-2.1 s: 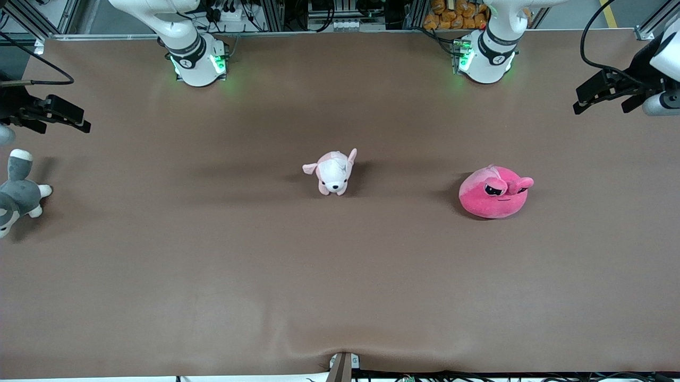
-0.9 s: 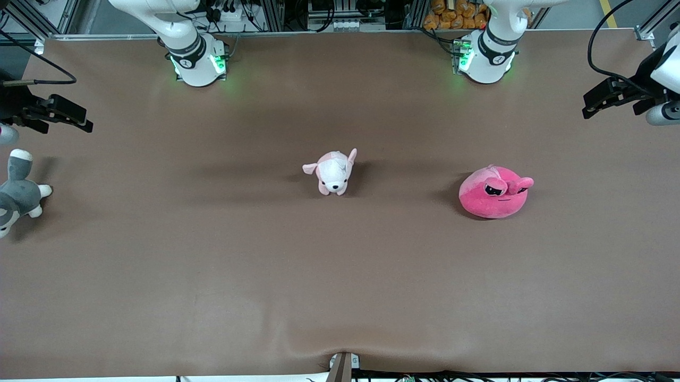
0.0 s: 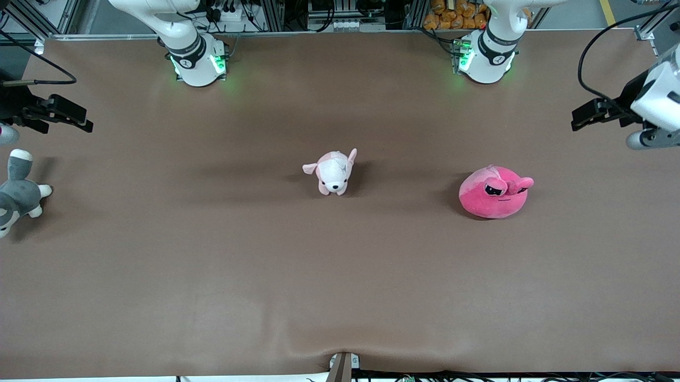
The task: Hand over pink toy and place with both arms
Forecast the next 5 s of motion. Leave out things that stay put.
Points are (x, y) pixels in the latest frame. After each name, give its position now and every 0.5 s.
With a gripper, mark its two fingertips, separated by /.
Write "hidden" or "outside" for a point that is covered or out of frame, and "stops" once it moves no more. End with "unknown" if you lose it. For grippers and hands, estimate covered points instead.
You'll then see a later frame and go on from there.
bright pink round plush toy: (494, 192) (494, 192) (494, 192) (494, 192) (494, 192) (494, 192) (494, 194) (493, 201) (489, 192) (474, 173) (452, 163)
robot's left gripper: (577, 130)/(622, 124) (563, 149)/(599, 132) (546, 168)/(567, 140) (542, 179)/(549, 146) (537, 188)/(538, 155) (529, 200)/(527, 168) (522, 199)/(521, 174) (511, 192)/(511, 185) (496, 181)/(497, 177) (504, 162)/(505, 157) (474, 149)/(474, 144)
robot's right gripper: (49, 129)/(90, 128) (49, 129)/(90, 128) (54, 129)/(95, 127) (61, 127)/(102, 124) (73, 129)/(114, 125) (75, 127)/(115, 122) (77, 127)/(117, 119) (82, 125)/(121, 116) (137, 138)/(170, 124) (174, 149)/(200, 133) (208, 164)/(231, 144)

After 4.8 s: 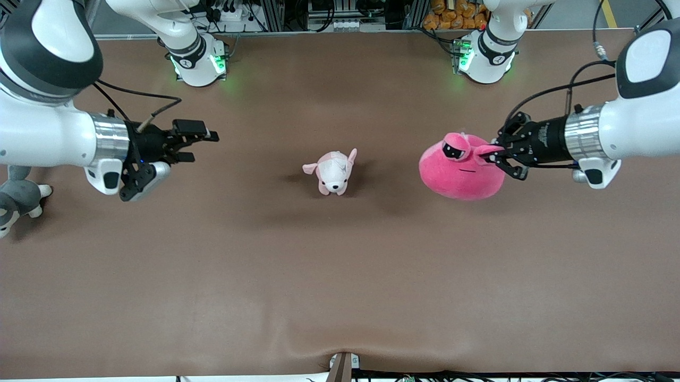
bright pink round plush toy: (462, 168) (439, 156) (396, 151) (361, 154) (343, 156) (338, 155) (335, 152) (334, 151) (328, 147) (325, 148) (301, 154)
robot's left gripper: (484, 154)/(484, 149) (451, 139)/(451, 135) (401, 127)/(401, 122) (367, 131)/(366, 126) (345, 133)/(344, 128) (337, 129)/(336, 124) (335, 131)/(334, 126) (330, 128)/(329, 123) (327, 125)/(327, 120) stops
robot's right gripper: (194, 156)/(217, 137) (237, 165)/(262, 142) (256, 167)/(276, 133) (294, 151)/(311, 112) (304, 133)/(323, 93) (305, 145)/(326, 105) (298, 153)/(317, 112) (279, 165)/(297, 124) (287, 153)/(301, 112) (294, 147)/(305, 116) (294, 135)/(297, 127)

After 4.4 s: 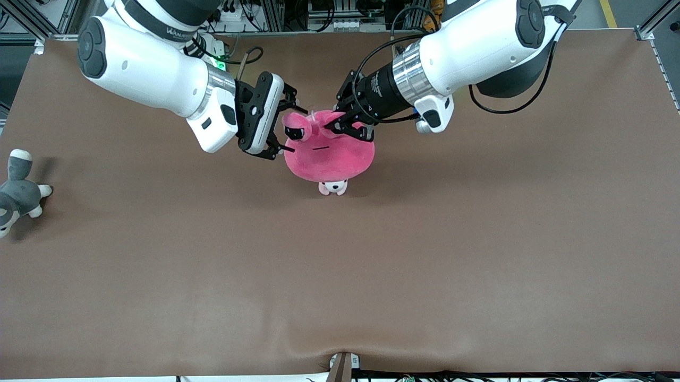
bright pink round plush toy: (328, 147) (305, 153) (281, 159) (256, 165) (202, 183) (168, 195) (157, 199) stops
robot's left gripper: (327, 125)/(327, 120) (326, 124)/(325, 119) (323, 126)/(321, 114) (346, 152)/(339, 121) (395, 176)/(395, 149) (458, 174)/(472, 151) (500, 168)/(522, 153) (561, 132)/(593, 124) (590, 117)/(624, 111) (595, 95)/(630, 91) (588, 91)/(624, 88)
robot's right gripper: (293, 149)/(305, 113) (297, 135)/(299, 127) (273, 138)/(275, 133) (225, 154)/(228, 150) (172, 174)/(174, 170) (139, 188)/(139, 184) (134, 191)/(134, 187) (128, 199)/(129, 180) (102, 206)/(106, 177) (90, 212)/(100, 182) (87, 216)/(108, 188)

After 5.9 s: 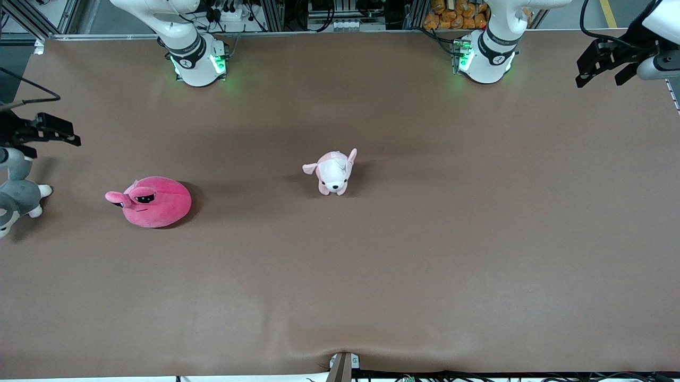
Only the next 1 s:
robot's right gripper: (37, 153)/(78, 142) (32, 131)/(74, 127) (37, 124)/(78, 125)

